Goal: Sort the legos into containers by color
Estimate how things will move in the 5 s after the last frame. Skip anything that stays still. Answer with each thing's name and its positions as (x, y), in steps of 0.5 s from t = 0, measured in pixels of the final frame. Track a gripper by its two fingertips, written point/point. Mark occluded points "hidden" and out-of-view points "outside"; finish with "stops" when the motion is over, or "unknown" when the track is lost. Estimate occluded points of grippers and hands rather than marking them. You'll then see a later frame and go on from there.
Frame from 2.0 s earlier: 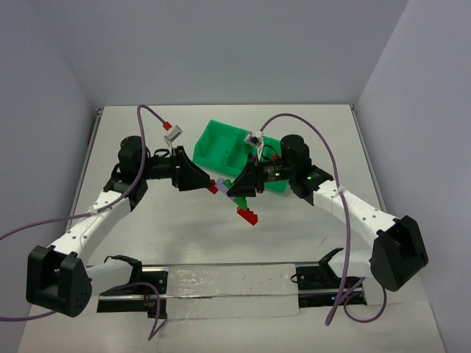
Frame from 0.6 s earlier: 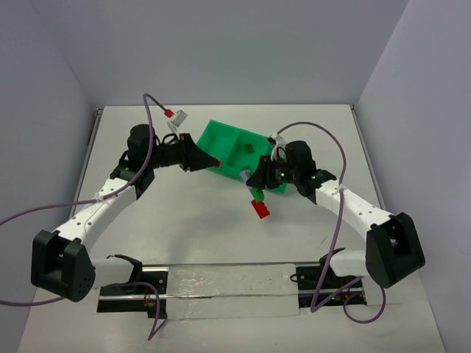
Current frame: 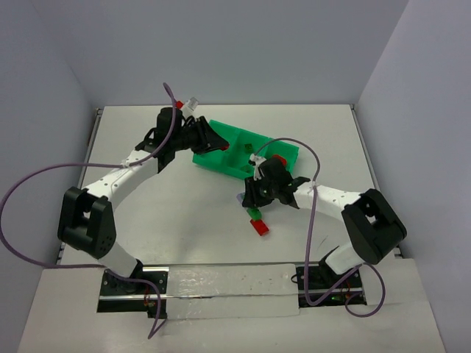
small red lego: (224, 146) (220, 140) (253, 143) hidden (269, 165) (269, 165) (269, 165) (269, 165) hidden hidden hidden
large red lego: (259, 227) (263, 225) (263, 225) (263, 225) (263, 225) (263, 225) (263, 225) (262, 225) (255, 203) (252, 187) (250, 178)
small lilac lego: (241, 197) (237, 202) (235, 203) (235, 203) (235, 203) (235, 203) (235, 203) (236, 201) (237, 169) (243, 147) (245, 135)
square lilac lego: (244, 203) (241, 208) (240, 210) (240, 210) (240, 210) (240, 210) (240, 210) (240, 208) (240, 178) (244, 158) (245, 147)
green sloped lego: (253, 213) (252, 216) (252, 216) (252, 216) (252, 216) (252, 216) (252, 216) (252, 215) (249, 190) (250, 172) (250, 162)
green studded lego: hidden (244, 207) (244, 207) (244, 207) (244, 207) (244, 207) hidden (244, 204) (246, 174) (251, 155) (254, 145)
robot's left gripper: (222, 146)/(227, 143) (217, 140)/(223, 137) (252, 143)/(258, 141) (266, 151)/(280, 148) (252, 150)/(272, 146) (190, 132)/(209, 121) (192, 142)/(211, 132) (190, 141)/(209, 131) (193, 172)/(209, 166) (227, 181)/(236, 180) (237, 184)/(237, 188)
robot's right gripper: (243, 204)/(250, 202) (242, 196)/(257, 191) (286, 165)/(306, 167) (300, 168)/(320, 172) (286, 176)/(305, 176) (251, 217)/(268, 208) (242, 215)/(254, 207) (245, 214)/(252, 209) (243, 182)/(251, 178) (251, 157)/(258, 156) (249, 155)/(254, 155)

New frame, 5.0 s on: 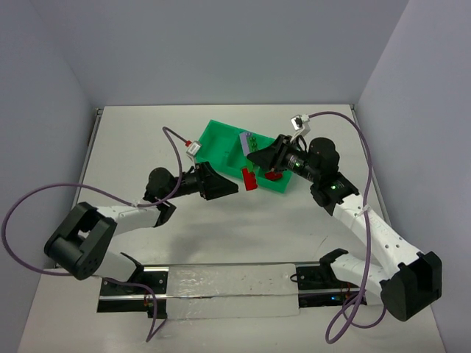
large red lego: (249, 179) (244, 184) (243, 185) (256, 167) (273, 149) (277, 155) (279, 157) (279, 157) (279, 157) (279, 157) hidden
small lilac lego: (245, 135) (234, 140) (231, 141) (276, 131) (316, 129) (317, 140) (297, 149) (255, 160) (231, 165) (223, 163) (217, 162)
square lilac lego: (245, 147) (236, 152) (234, 153) (274, 143) (309, 139) (311, 149) (293, 159) (256, 170) (235, 175) (228, 173) (224, 172)
green sloped lego: (250, 163) (244, 167) (242, 168) (276, 159) (306, 157) (308, 167) (294, 176) (263, 185) (245, 189) (239, 188) (235, 187)
green studded lego: (253, 145) (246, 149) (243, 149) (282, 142) (318, 140) (320, 151) (301, 159) (263, 168) (241, 171) (234, 169) (230, 169)
robot's left gripper: (238, 185)/(238, 188) (247, 186)/(245, 188) (251, 186)/(250, 186) (250, 185)/(249, 186) (277, 155)/(282, 154) (268, 165)/(286, 162) (242, 137)/(258, 134) (216, 152)/(232, 149) (215, 166)/(229, 166) (208, 164)/(219, 170) (212, 167)/(213, 176)
robot's right gripper: (248, 155)/(253, 155) (241, 159)/(245, 158) (239, 160)/(242, 160) (262, 144)/(267, 144) (309, 148)/(317, 151) (314, 159)/(322, 161) (292, 168)/(300, 169) (256, 183)/(261, 181) (239, 180)/(243, 177) (234, 180)/(236, 177) (232, 179)/(231, 176)

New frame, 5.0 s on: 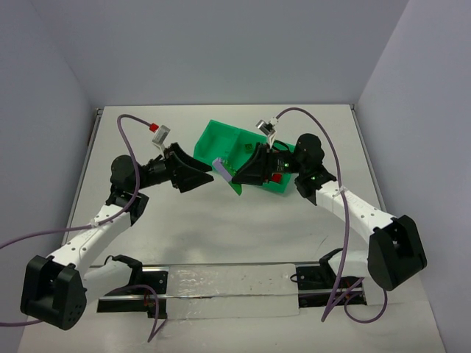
small lilac lego: (217, 162) (216, 165) (215, 170) (213, 170) (214, 170) (213, 166) (211, 146) (214, 134) (214, 149) (215, 150) hidden
square lilac lego: (224, 172) (223, 175) (222, 179) (222, 179) (225, 169) (238, 157) (260, 155) (269, 162) (269, 165) (256, 171) (249, 172)
green sloped lego: (235, 187) (235, 189) (233, 192) (233, 189) (236, 180) (248, 168) (266, 168) (275, 176) (276, 179) (266, 183) (259, 184)
green studded lego: (230, 168) (228, 170) (226, 174) (225, 173) (228, 163) (244, 151) (267, 150) (275, 157) (275, 160) (262, 165) (254, 166)
robot's left gripper: (211, 167)/(213, 176) (215, 165)/(214, 173) (215, 165)/(214, 171) (214, 166)/(214, 168) (213, 163)/(213, 165) (210, 160)/(212, 161) (207, 142)/(212, 140) (210, 132)/(216, 129) (206, 135)/(220, 129) (216, 152)/(224, 151) (226, 158)/(230, 158)
robot's right gripper: (232, 179)/(231, 176) (231, 182)/(230, 179) (228, 186)/(227, 183) (227, 185)/(227, 182) (232, 170)/(231, 169) (243, 159)/(245, 159) (264, 160)/(270, 159) (272, 166)/(279, 166) (273, 169)/(279, 168) (258, 174)/(263, 172) (253, 176)/(257, 174)

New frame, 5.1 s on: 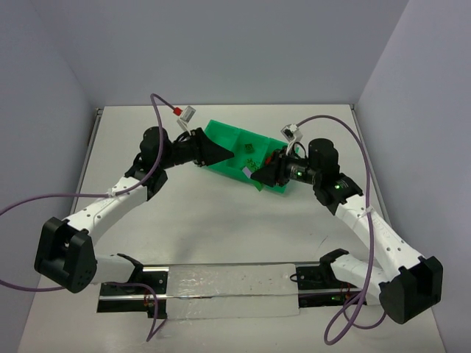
robot's left gripper: (229, 153)/(233, 153) (227, 154)/(235, 150) (237, 160)/(245, 156) (244, 161)/(251, 158) (249, 161)/(250, 161) (248, 161)/(249, 160) (242, 163)/(249, 160) (239, 169)/(244, 164) (239, 168)/(243, 163) (238, 164)/(242, 159) (239, 163)/(241, 160)
robot's right gripper: (252, 175)/(257, 172) (254, 176)/(261, 173) (253, 177)/(260, 174) (252, 178)/(259, 175) (252, 178)/(259, 174) (251, 178)/(258, 175) (248, 180)/(255, 176) (248, 179)/(254, 175) (247, 177)/(253, 172) (246, 178)/(252, 173) (243, 181)/(250, 176)

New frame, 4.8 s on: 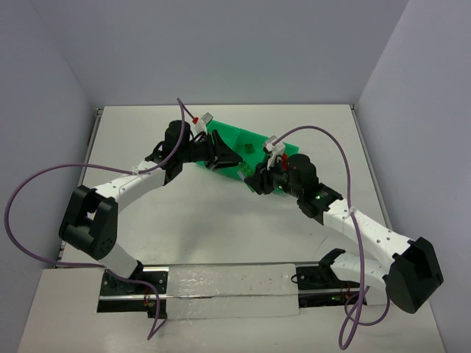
square lilac lego: (241, 176) (241, 177) (240, 179) (240, 179) (239, 177) (238, 176) (237, 176) (234, 174) (233, 174) (233, 172) (227, 166)
green sloped lego: (252, 187) (251, 188) (251, 190) (251, 190) (250, 188) (249, 187) (248, 187) (246, 184) (245, 184) (244, 181) (246, 177)
green studded lego: (247, 169) (246, 171) (246, 173) (246, 173) (246, 173) (245, 173) (244, 173) (240, 170) (239, 170) (238, 167) (233, 162)
robot's left gripper: (238, 163)/(242, 159) (239, 163)/(242, 160) (238, 168)/(244, 164) (243, 169)/(244, 169) (243, 166)/(243, 166) (240, 165)/(240, 165) (240, 164)/(240, 164) (237, 162)/(237, 162) (237, 162)/(237, 162) (235, 160)/(235, 160) (224, 149)/(224, 149)
robot's right gripper: (245, 179)/(251, 174) (243, 182)/(249, 177) (244, 183)/(250, 178) (244, 183)/(250, 179) (243, 184)/(253, 176) (242, 185)/(254, 176) (242, 185)/(248, 180) (239, 183)/(245, 179) (240, 183)/(247, 178) (240, 180)/(247, 176) (252, 183)/(260, 179)

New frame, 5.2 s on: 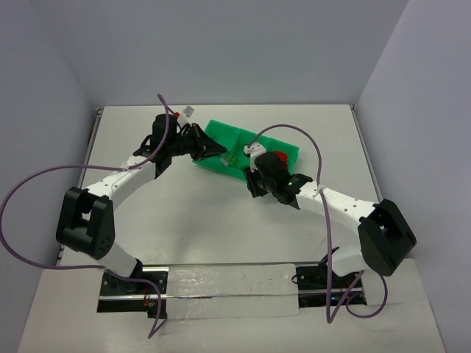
square lilac lego: (224, 162) (216, 163) (213, 167) (213, 167) (213, 167) (214, 168) (214, 168) (221, 171) (232, 170) (239, 171) (238, 172)
green sloped lego: (249, 175) (247, 160) hidden (244, 154) (244, 154) hidden hidden hidden hidden (244, 154) (244, 154)
green studded lego: (230, 158) (222, 159) (218, 163) (218, 163) (219, 163) (219, 163) (219, 163) (224, 164) (237, 164) (244, 165) (243, 165)
robot's left gripper: (225, 149)/(225, 149) (217, 151)/(217, 151) (213, 154)/(213, 154) (213, 154)/(213, 154) (214, 155)/(214, 155) (215, 156)/(215, 156) (215, 156)/(215, 156) (204, 162)/(218, 153) (209, 167)/(218, 166) (223, 171)/(226, 176) (234, 170)/(236, 176)
robot's right gripper: (249, 187)/(257, 183) (245, 170)/(253, 167) (237, 155)/(249, 151) (245, 159)/(257, 154) (233, 174)/(244, 165) (217, 170)/(228, 160) (218, 169)/(223, 164) (226, 172)/(231, 167) (246, 168)/(249, 165) (246, 174)/(246, 170) (243, 176)/(243, 173)

